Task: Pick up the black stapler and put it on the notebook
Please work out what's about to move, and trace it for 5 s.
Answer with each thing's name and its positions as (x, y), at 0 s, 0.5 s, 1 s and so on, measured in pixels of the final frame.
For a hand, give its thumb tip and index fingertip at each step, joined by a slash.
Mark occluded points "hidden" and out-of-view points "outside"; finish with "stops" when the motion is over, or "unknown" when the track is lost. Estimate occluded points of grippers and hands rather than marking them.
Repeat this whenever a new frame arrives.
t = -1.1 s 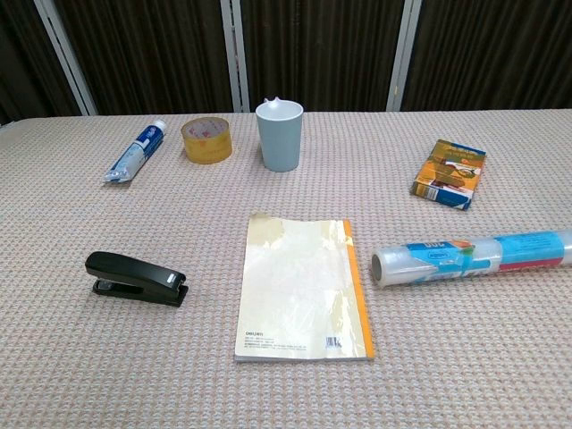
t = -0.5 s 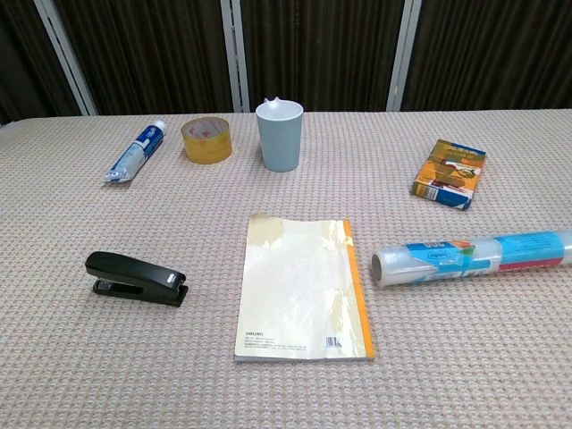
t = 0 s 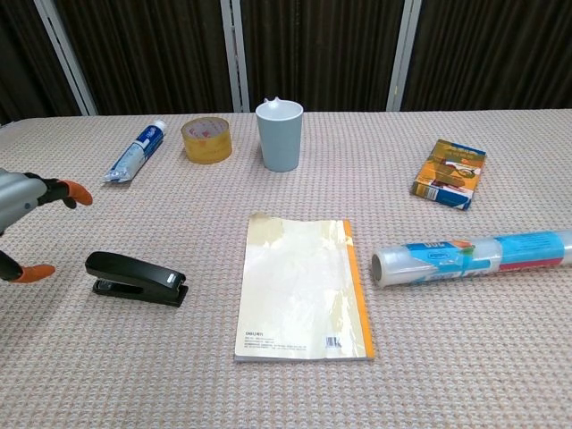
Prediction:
black stapler: (137, 279) (137, 279) (137, 279) (134, 268) (152, 237) (222, 226) (310, 251) (308, 263) (307, 269) stops
grey robot hand with orange fingertips: (54, 269)/(90, 202) (97, 289)/(132, 228) (128, 294)/(155, 252) (145, 283)/(163, 254) (166, 251)/(178, 222) (238, 239)/(248, 209) (324, 265)/(334, 237) (320, 286)/(348, 234) (293, 292)/(344, 202) (195, 235)/(245, 123) outside

